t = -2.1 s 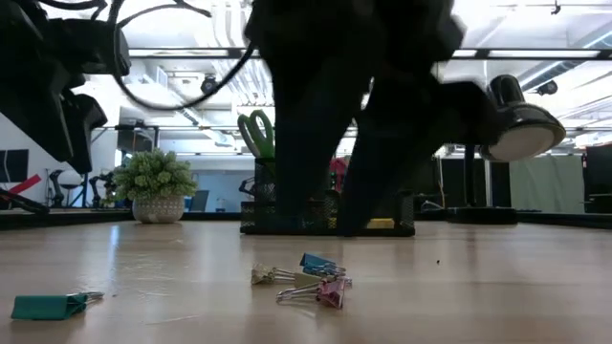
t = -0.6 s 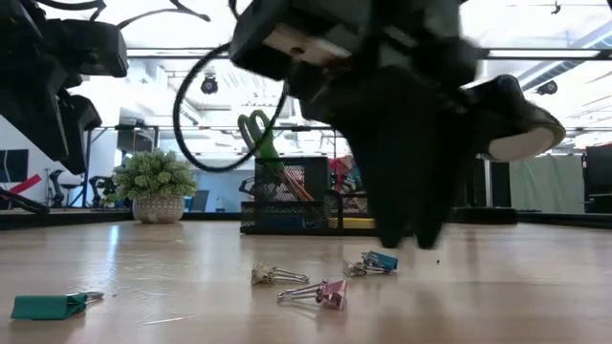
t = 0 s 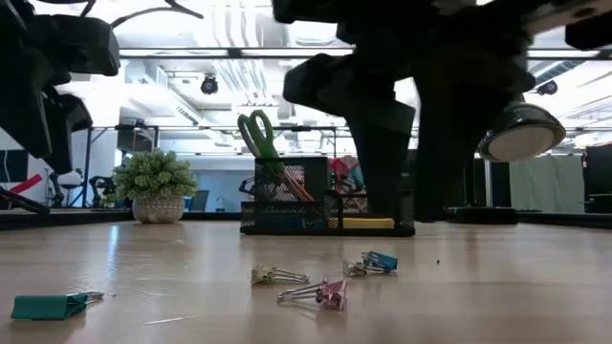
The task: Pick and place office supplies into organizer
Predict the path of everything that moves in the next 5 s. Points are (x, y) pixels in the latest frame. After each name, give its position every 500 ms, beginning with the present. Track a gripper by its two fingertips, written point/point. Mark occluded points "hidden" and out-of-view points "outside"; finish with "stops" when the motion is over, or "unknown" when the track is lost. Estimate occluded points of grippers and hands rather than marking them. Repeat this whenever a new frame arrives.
blue binder clip: (380, 262) (380, 262) (380, 262) (378, 262) (373, 262) (368, 245) (363, 216) (353, 201) (336, 207) (319, 214) (312, 220)
robot's right gripper: (416, 218)/(381, 213) (399, 238)/(363, 230) (404, 254)/(358, 242) (419, 279)/(372, 265) (394, 271)/(364, 264) (380, 269)/(359, 263) (377, 266)/(365, 262) (341, 155)/(335, 157) (303, 169)/(309, 171) (301, 187)/(308, 188) (305, 197)/(312, 197)

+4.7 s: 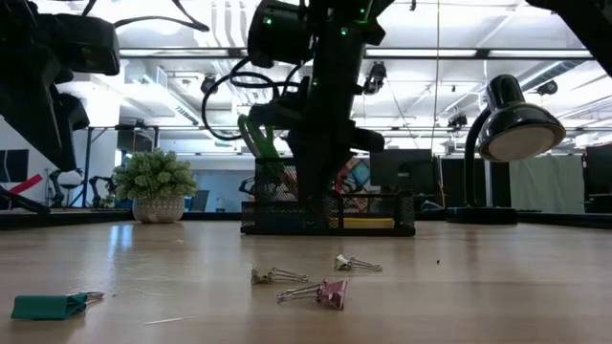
pale yellow binder clip: (356, 264) (356, 264) (356, 264) (356, 264) (356, 264) (356, 264) (356, 264) (356, 264) (343, 244) (319, 210) (295, 177)
robot's right gripper: (305, 198)/(311, 198) (303, 198)/(315, 199) (298, 159)/(320, 164) (390, 111)/(398, 126) (343, 198)/(364, 204) (340, 263)/(350, 253) (337, 261)/(346, 254) (339, 272)/(346, 266) (349, 279)/(351, 275) (312, 141)/(318, 141) (290, 178)/(296, 179)

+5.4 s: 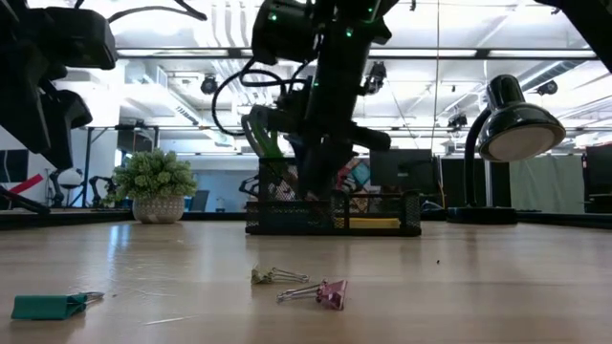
pink binder clip: (316, 293) (316, 293) (316, 293) (316, 293) (316, 293) (316, 293) (316, 293) (316, 293) (316, 291) (316, 284) (319, 183)
robot's right gripper: (304, 194)/(311, 195) (295, 193)/(317, 195) (295, 117)/(317, 133) (364, 177)/(374, 197) (333, 280)/(351, 270) (306, 274)/(331, 266) (311, 300)/(330, 285) (327, 317)/(333, 292) (325, 309)/(331, 291) (336, 306)/(336, 300) (318, 123)/(326, 125)

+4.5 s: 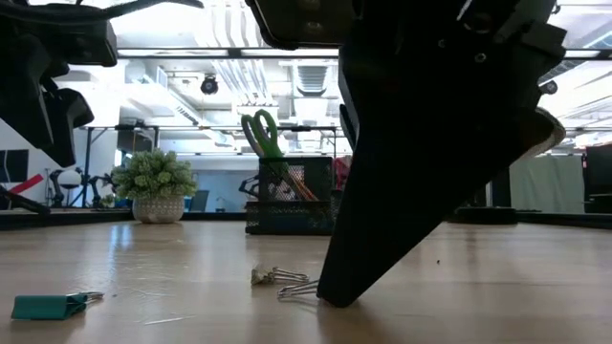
pink binder clip: (316, 290) (319, 189) (303, 166) (299, 192) hidden hidden hidden hidden hidden hidden hidden
robot's left gripper: (67, 163)/(46, 146) (67, 163)/(45, 145) (63, 161)/(39, 143) (79, 125)/(60, 111) (83, 127)/(69, 115) (80, 117)/(64, 100) (127, 39)/(115, 19) (93, 73)/(79, 57) (92, 89)/(78, 75) (91, 99)/(77, 86) (91, 100)/(78, 87)
robot's right gripper: (336, 307)/(336, 301) (313, 123)/(321, 125) (301, 173)/(307, 173) (298, 188)/(304, 189) (306, 194)/(318, 196) (292, 166)/(321, 173) (288, 133)/(316, 143) (304, 91)/(321, 119) (260, 175)/(276, 202) (246, 219)/(261, 223) (243, 269)/(260, 260)

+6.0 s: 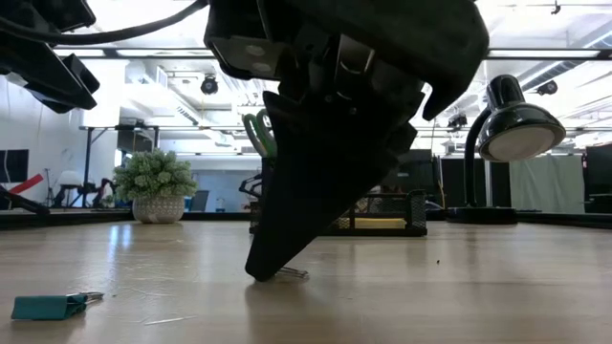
pale yellow binder clip: (277, 271) (282, 186) (301, 153) (310, 180) hidden hidden hidden hidden hidden hidden hidden
robot's left gripper: (91, 104)/(78, 91) (93, 98)/(79, 84) (94, 96)/(81, 81) (102, 104)/(93, 92) (115, 105)/(107, 93) (102, 108)/(91, 93) (86, 87)/(68, 62) (67, 107)/(53, 71) (129, 77)/(134, 61) (70, 90)/(134, 10) outside/(69, 122)
robot's right gripper: (262, 282)/(266, 277) (259, 193)/(264, 192) (309, 155)/(317, 157) (307, 178)/(314, 179) (301, 191)/(320, 192) (266, 150)/(304, 167) (236, 118)/(285, 144) (496, 56)/(558, 61) outside outside outside

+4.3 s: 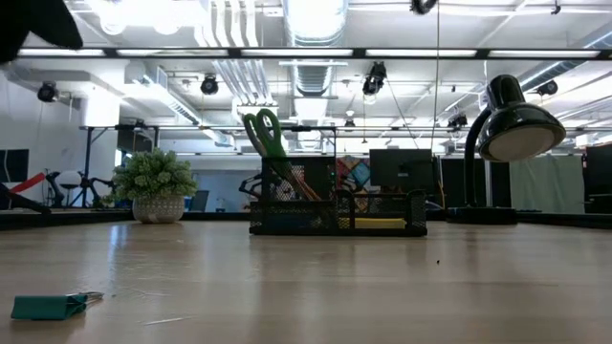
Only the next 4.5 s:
teal green binder clip: (55, 306) (55, 306) (55, 306) (55, 306) (56, 306) (63, 310) (91, 312) (107, 313) stops
robot's left gripper: (84, 45)/(107, 5) (2, 179)/(85, 120) outside/(69, 228) (34, 255)/(98, 229) (28, 269)/(92, 245) (27, 312)/(98, 286) (0, 310)/(65, 288) (111, 175)/(42, 137) (163, 210)/(145, 207) (158, 258)/(141, 268)

